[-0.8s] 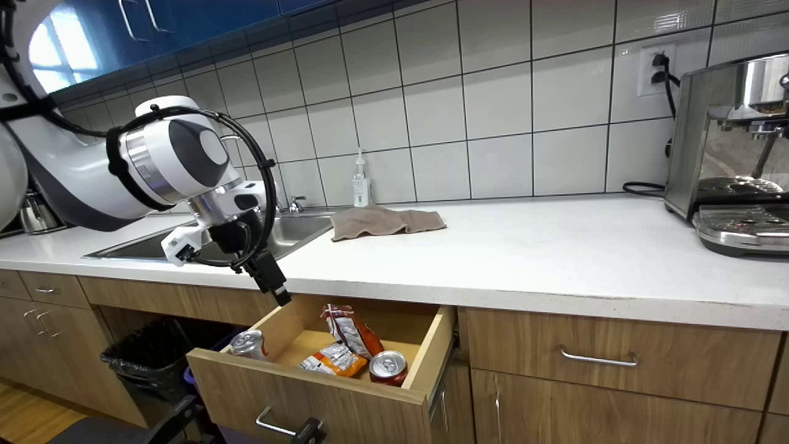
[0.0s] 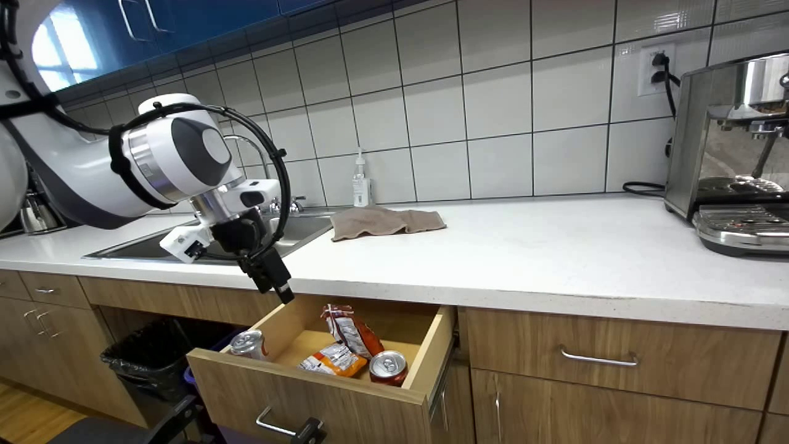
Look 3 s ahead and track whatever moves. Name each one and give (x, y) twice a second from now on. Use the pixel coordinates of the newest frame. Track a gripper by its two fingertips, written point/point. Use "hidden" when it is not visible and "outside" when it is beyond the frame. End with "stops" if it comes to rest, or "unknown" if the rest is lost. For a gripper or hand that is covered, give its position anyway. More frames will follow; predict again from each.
gripper: (290, 298)/(266, 290) (286, 303)/(261, 297) (280, 309)/(253, 303) (271, 314)/(243, 310) (266, 320)/(237, 317) (270, 328)/(239, 326) (269, 340)/(236, 339)

